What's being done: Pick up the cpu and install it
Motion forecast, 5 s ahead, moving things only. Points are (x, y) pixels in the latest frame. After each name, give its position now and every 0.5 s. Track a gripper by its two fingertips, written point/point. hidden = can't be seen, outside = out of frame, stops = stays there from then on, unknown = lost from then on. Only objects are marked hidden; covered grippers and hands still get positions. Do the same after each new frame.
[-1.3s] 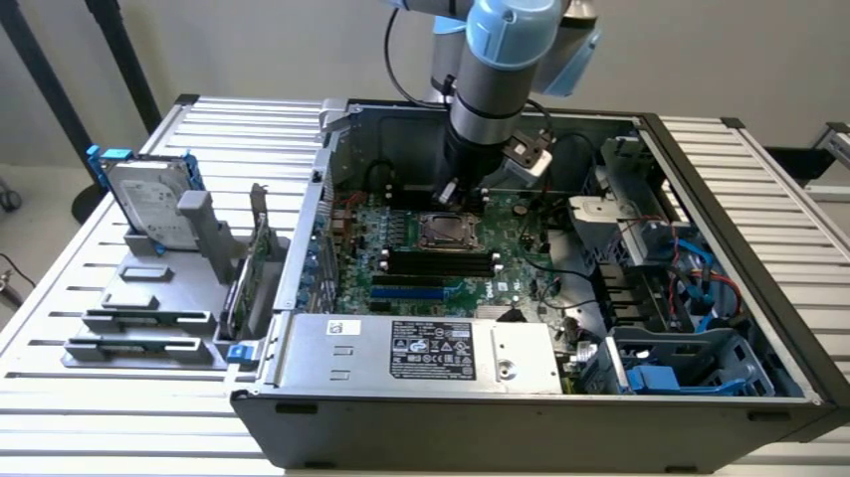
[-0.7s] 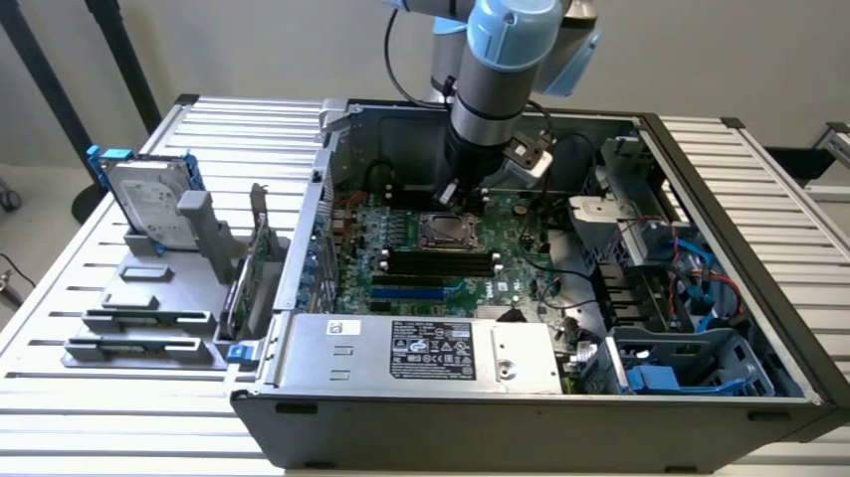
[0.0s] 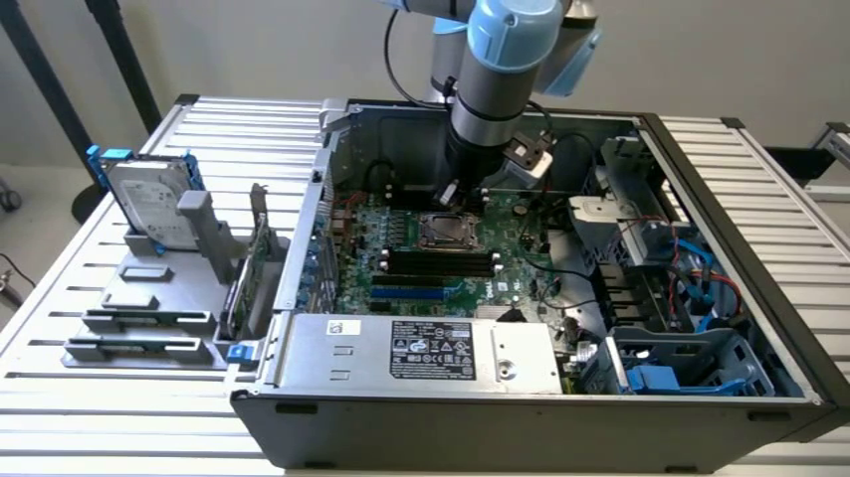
gripper: (457, 215)/(457, 215) (457, 214)/(457, 214) (456, 213)/(456, 213) (452, 214)/(452, 214) (448, 216)/(448, 215) (443, 217)/(443, 217) (438, 218)/(438, 217) (433, 218)/(434, 218) stops

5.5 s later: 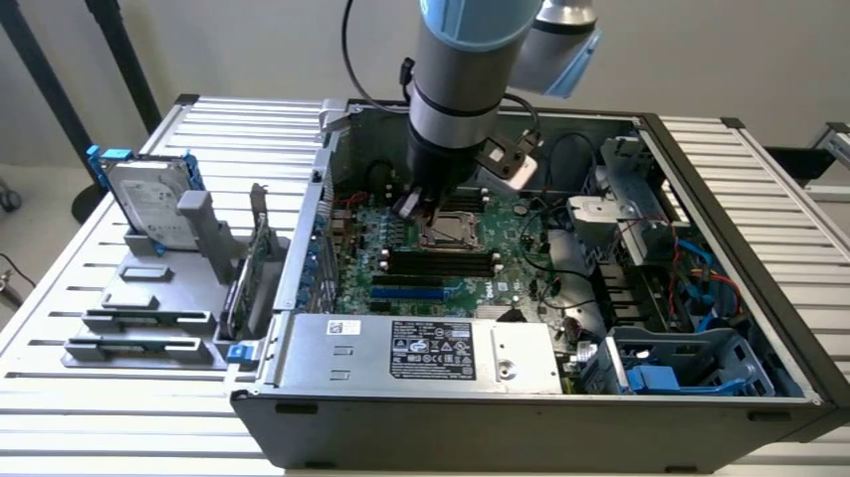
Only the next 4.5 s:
gripper: (427, 226)/(427, 226) (424, 228)/(424, 228) (423, 231)/(424, 230) (422, 233)/(423, 233) (420, 237)/(421, 237) (418, 242)/(418, 242) stops

